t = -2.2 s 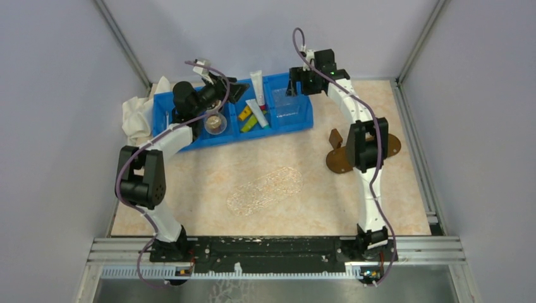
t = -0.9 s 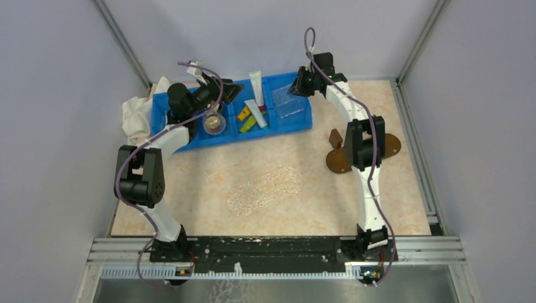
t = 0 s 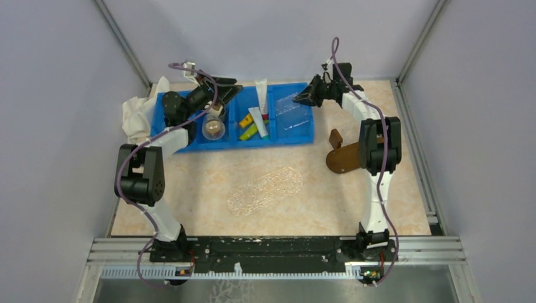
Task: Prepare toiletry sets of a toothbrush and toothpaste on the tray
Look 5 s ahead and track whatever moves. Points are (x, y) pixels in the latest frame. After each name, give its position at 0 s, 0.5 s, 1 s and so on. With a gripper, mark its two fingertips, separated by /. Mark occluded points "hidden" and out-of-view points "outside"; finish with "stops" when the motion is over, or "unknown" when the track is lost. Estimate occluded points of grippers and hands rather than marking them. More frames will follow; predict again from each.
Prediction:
clear textured plastic holder: (292, 112) (290, 81) (291, 100) (290, 117) (289, 133) (286, 143) (274, 148) (258, 157) (253, 158) (250, 160) (250, 162)
robot's left gripper: (235, 79)/(241, 85) (237, 83)/(242, 87) (250, 112)/(251, 116) (261, 142)/(266, 150) (276, 158)/(283, 165) (283, 152)/(284, 155) (274, 164)/(274, 164) (260, 174)/(260, 174) (250, 170)/(250, 170) (250, 179)/(250, 179) (249, 175)/(254, 184)
robot's right gripper: (293, 100)/(293, 100) (295, 71)/(295, 72) (302, 95)/(302, 95) (306, 133)/(306, 133) (302, 140)/(302, 139) (298, 144)/(298, 144) (298, 154)/(297, 142) (302, 150)/(309, 134) stops

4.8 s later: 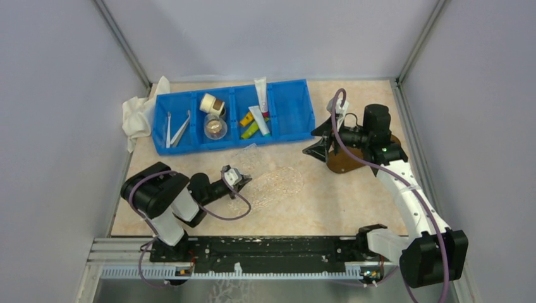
robot's left gripper: (252, 176)/(252, 178) (243, 168)/(253, 183) (226, 149)/(243, 164) (230, 156)/(245, 164) (231, 162)/(246, 166) (230, 163)/(245, 164) (227, 156)/(242, 154) (235, 159)/(242, 157) (237, 161)/(243, 159) (239, 164)/(246, 162) (237, 167)/(245, 164)

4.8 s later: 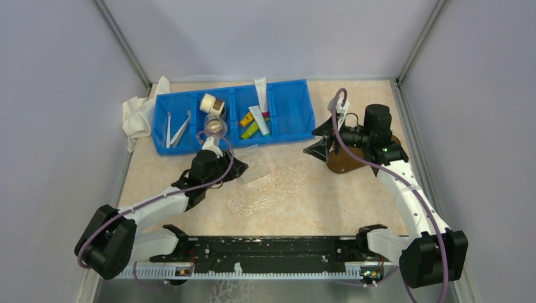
clear plastic cup: (215, 127) (215, 127) (215, 127) (215, 127) (215, 127) (216, 127) (218, 127) (229, 129) (259, 154) (274, 179) (282, 190)
robot's left gripper: (240, 167)/(247, 165) (229, 160)/(241, 158) (230, 140)/(249, 146) (229, 121)/(250, 127) (205, 127)/(223, 127) (209, 135)/(215, 133) (208, 132)/(208, 132) (220, 136)/(220, 136) (250, 159)/(250, 159) (262, 181)/(262, 181) (271, 190)/(271, 190)
robot's right gripper: (304, 149)/(312, 132) (304, 149)/(312, 132) (305, 148)/(313, 132) (306, 148)/(314, 131) (306, 148)/(314, 131) (306, 148)/(314, 131) (306, 148)/(314, 131) (305, 152)/(311, 134) (308, 176)/(308, 151) (310, 190)/(307, 163) (297, 200)/(292, 174)

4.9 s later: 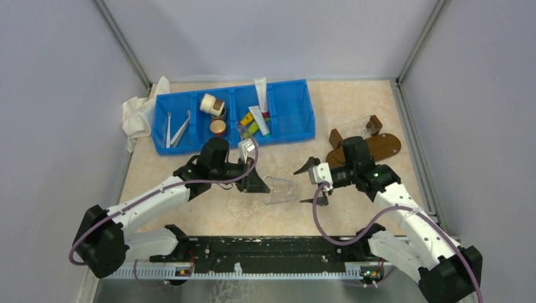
clear plastic cup: (281, 190) (283, 188) (282, 187) (281, 184) (281, 182) (275, 183) (264, 186) (249, 189) (240, 192) stops
robot's left gripper: (270, 190)/(270, 190) (275, 189)/(275, 189) (266, 181)/(273, 189) (258, 178)/(262, 193) (274, 181)/(278, 189) (285, 188)/(285, 188) (265, 188)/(265, 188) (247, 200)/(247, 200) (249, 198)/(249, 198) (244, 200)/(252, 203) (246, 176)/(263, 186)
robot's right gripper: (299, 200)/(293, 174) (289, 201)/(285, 179) (288, 200)/(284, 179) (288, 199)/(285, 178) (288, 198)/(285, 177) stops

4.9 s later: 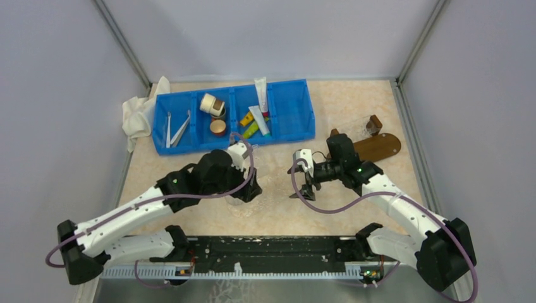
cream metal cup with brown band: (213, 105) (213, 105) (213, 105) (213, 105) (213, 105) (213, 105) (214, 107) (220, 108) (238, 110) (268, 151) (286, 176)
robot's left gripper: (246, 181)/(262, 191) (231, 135)/(252, 142) (219, 98)/(231, 94) (203, 79)/(215, 75) (203, 89)/(215, 85) (206, 96)/(214, 93) (213, 98)/(214, 97) (212, 97)/(212, 97) (233, 105)/(233, 105) (272, 160)/(272, 160) (296, 174)/(296, 174)
robot's right gripper: (289, 195)/(287, 173) (291, 193)/(289, 171) (291, 193)/(290, 170) (291, 192)/(289, 169) (291, 192)/(290, 169) (291, 192)/(290, 169) (291, 192)/(290, 169) (291, 192)/(290, 169) (296, 178)/(299, 155) (319, 140)/(335, 126) (328, 134)/(347, 123)

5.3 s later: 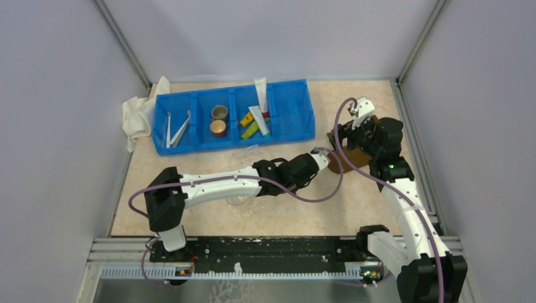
robot's left gripper: (296, 179)/(296, 179) (293, 182)/(294, 184) (290, 176)/(298, 187) (280, 168)/(295, 186) (260, 148)/(279, 162) (238, 134)/(259, 142) (224, 127)/(241, 126) (212, 121)/(228, 111) (212, 127)/(220, 122) (211, 130)/(219, 125) (207, 126)/(216, 121)

